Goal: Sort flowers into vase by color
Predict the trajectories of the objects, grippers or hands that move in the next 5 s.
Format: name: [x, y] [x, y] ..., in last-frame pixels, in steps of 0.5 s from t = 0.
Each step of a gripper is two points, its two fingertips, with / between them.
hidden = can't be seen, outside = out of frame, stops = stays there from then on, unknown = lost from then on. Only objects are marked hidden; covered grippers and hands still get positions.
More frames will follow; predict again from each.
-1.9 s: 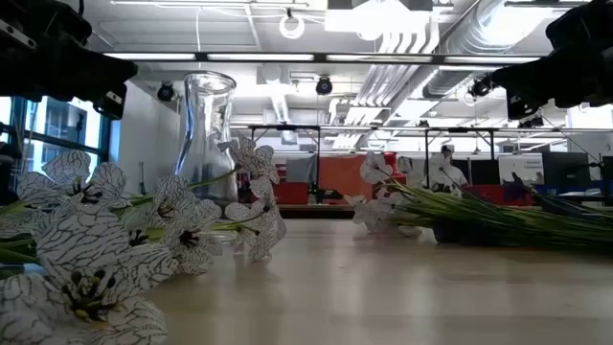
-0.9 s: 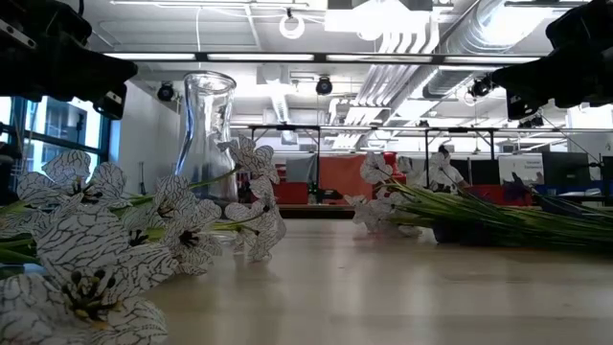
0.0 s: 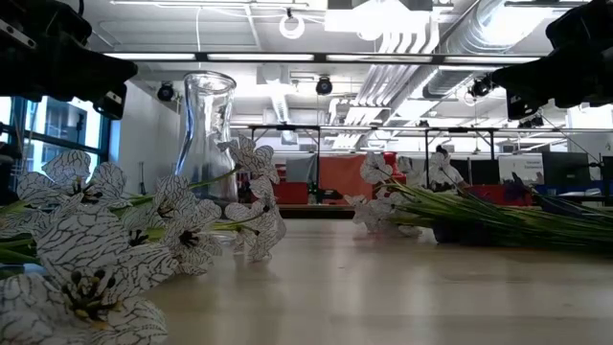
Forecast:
purple flower bunch: [517, 222] [517, 222] [517, 222] [517, 222] [517, 222] [517, 222] [493, 138] [456, 52] [389, 46] [378, 43] [387, 56]
white flower bunch: [455, 203] [455, 203] [455, 203] [455, 203] [455, 203] [455, 203] [460, 207] [465, 212] stops
robot's right gripper: [495, 78]/[495, 78] [501, 13]/[501, 13] outside outside outside outside outside [458, 47]/[458, 47] [364, 28]/[364, 29] [384, 92]/[384, 92] [388, 79]/[388, 79]

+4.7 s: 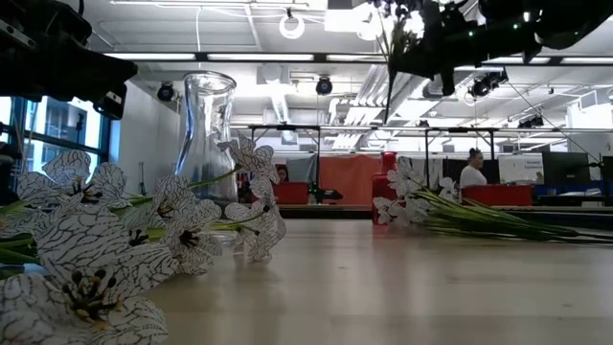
purple flower bunch: [393, 40] [383, 67] [385, 80] [388, 94] [390, 107] stops
robot's left gripper: [135, 71]/[135, 71] [135, 71]/[135, 71] [135, 71]/[135, 71] [135, 71]/[135, 71] [135, 71]/[135, 71] [141, 55]/[141, 55] [155, 4]/[154, 0] [192, 104]/[198, 90] [203, 143]/[214, 137] [211, 188]/[212, 186] [212, 202]/[202, 201]
robot's right gripper: [392, 68]/[392, 68] [384, 91]/[384, 91] [384, 101]/[384, 101] [386, 109]/[394, 118] [447, 101]/[452, 125] [488, 39]/[486, 92] [454, 36]/[457, 72] [417, 50]/[418, 73] [400, 87]/[400, 100] [392, 82]/[393, 94] [376, 71]/[379, 82]

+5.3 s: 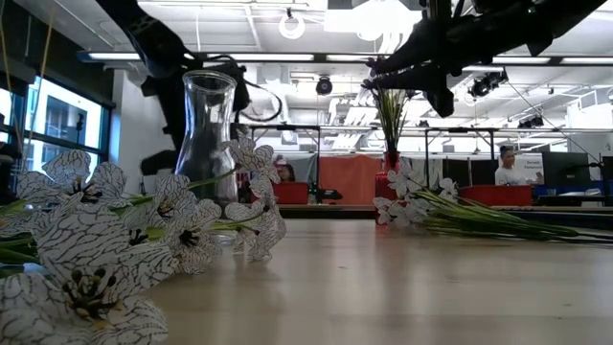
robot's left gripper: [224, 207]/[212, 212] [218, 217]/[203, 222] [203, 232]/[197, 234] [212, 189]/[212, 189] [226, 89]/[226, 89] [169, 95]/[169, 95] [172, 182]/[170, 181] [200, 176]/[185, 178] [196, 222]/[180, 226] [189, 215]/[188, 215] [235, 41]/[235, 41]
robot's right gripper: [377, 72]/[379, 83] [379, 79]/[382, 89] [380, 81]/[383, 91] [380, 81]/[382, 91] [379, 79]/[381, 89] [379, 85]/[381, 94] [382, 96]/[385, 104] [377, 79]/[380, 87] [377, 36]/[382, 52] [377, 5]/[378, 21] outside

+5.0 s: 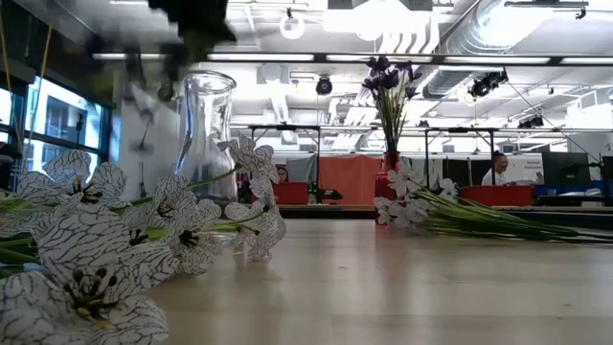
purple flower bunch: [139, 65] [144, 9] [144, 5] [146, 4] [166, 0] [208, 0] [251, 0] [268, 0] [346, 0] [403, 6] [411, 17]
robot's left gripper: [235, 41]/[235, 41] outside outside outside outside outside outside outside [208, 20]/[213, 1] [211, 42]/[213, 19] [232, 34]/[232, 11]
robot's right gripper: outside outside outside outside outside outside outside outside outside [407, 5]/[407, 5] [406, 53]/[406, 53]

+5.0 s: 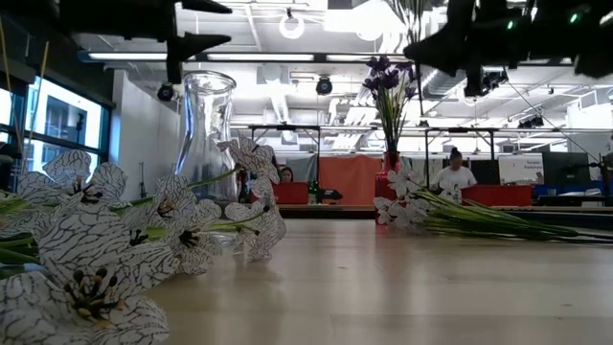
purple flower bunch: [390, 107] [390, 107] [390, 107] [390, 107] [389, 107] [386, 107] [381, 107] [376, 107] [374, 107] [381, 107] [381, 107]
purple flower bunch: [411, 17] [401, 21] [397, 31] [392, 45] [392, 53] [388, 62] [383, 69] [378, 77] [376, 80] [385, 71] [384, 67]
robot's left gripper: [232, 34]/[232, 11] [280, 70]/[288, 61] [329, 129]/[330, 128] [375, 141]/[375, 141] [390, 151]/[390, 151] [389, 158]/[389, 158] [388, 164]/[388, 164] stops
robot's right gripper: [406, 53]/[406, 53] [389, 44]/[389, 44] [391, 59]/[391, 59] [389, 85]/[389, 85] [389, 87]/[389, 87] [386, 91]/[386, 91] [380, 104]/[380, 104] [375, 122]/[376, 122] [376, 122]/[376, 122] [383, 101]/[389, 109] [390, 96]/[395, 102]

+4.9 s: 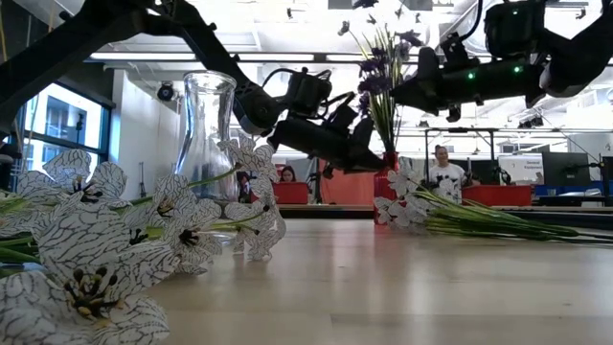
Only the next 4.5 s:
purple flower bunch: [385, 67] [380, 69] [382, 79] [387, 90] [393, 95] stops
robot's left gripper: [386, 164]/[386, 164] [383, 169]/[383, 169] [382, 171]/[382, 171] [380, 166]/[380, 166] [380, 164]/[380, 164] [380, 164]/[380, 164] [379, 153]/[379, 153] [353, 129]/[353, 129] [313, 80]/[313, 80] [246, 28]/[246, 28]
robot's right gripper: [390, 95]/[396, 101] [382, 95]/[387, 100] [384, 101]/[384, 102] [390, 124]/[390, 124] [396, 139]/[396, 139] [397, 141]/[397, 141] [393, 114]/[402, 119] [423, 97]/[432, 104] [452, 99]/[457, 111] [537, 112]/[531, 149]

